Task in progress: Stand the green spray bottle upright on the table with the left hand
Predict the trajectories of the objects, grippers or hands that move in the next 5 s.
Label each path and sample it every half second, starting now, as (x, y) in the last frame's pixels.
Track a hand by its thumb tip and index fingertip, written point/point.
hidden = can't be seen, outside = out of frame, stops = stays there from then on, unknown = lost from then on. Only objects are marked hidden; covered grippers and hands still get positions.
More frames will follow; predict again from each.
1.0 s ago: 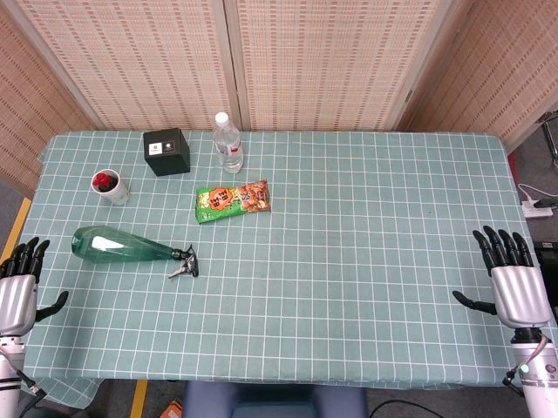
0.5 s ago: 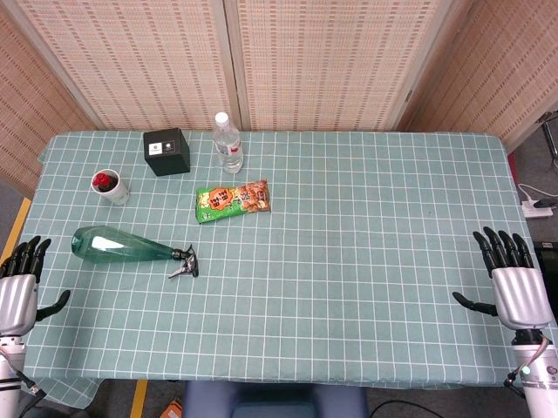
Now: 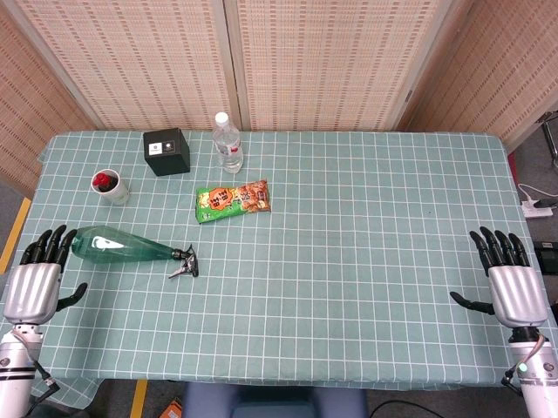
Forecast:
green spray bottle: (127, 247) (127, 247) (127, 247) (127, 247) (127, 247) (127, 247) (125, 248) (139, 244) (153, 224) (148, 211) (141, 210)
left robot hand: (85, 284)/(75, 230) (127, 274)/(140, 224) (155, 266)/(170, 226) (156, 263)/(166, 226) (156, 262)/(164, 226) (155, 261)/(162, 228) (152, 260)/(156, 232) (160, 257)/(165, 227) (166, 238)/(161, 206) (155, 216)/(138, 193) (141, 209)/(120, 191)

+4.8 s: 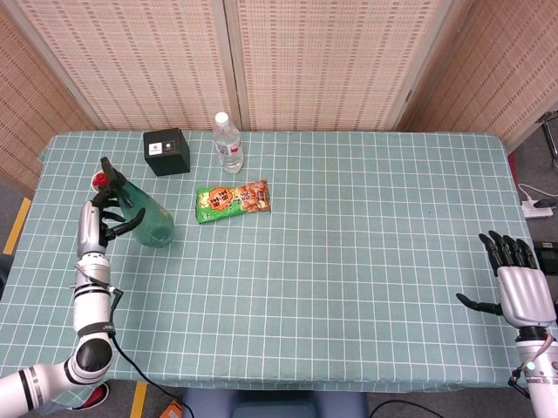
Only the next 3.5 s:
green spray bottle: (143, 211) (139, 208) (140, 220) (142, 225) stops
left robot hand: (143, 210)/(122, 192) (138, 208)/(116, 191) (142, 223)/(123, 203) (146, 229)/(125, 208) (145, 231)/(116, 199) (119, 237)/(91, 206) (78, 251)/(55, 222) (44, 266)/(26, 237)

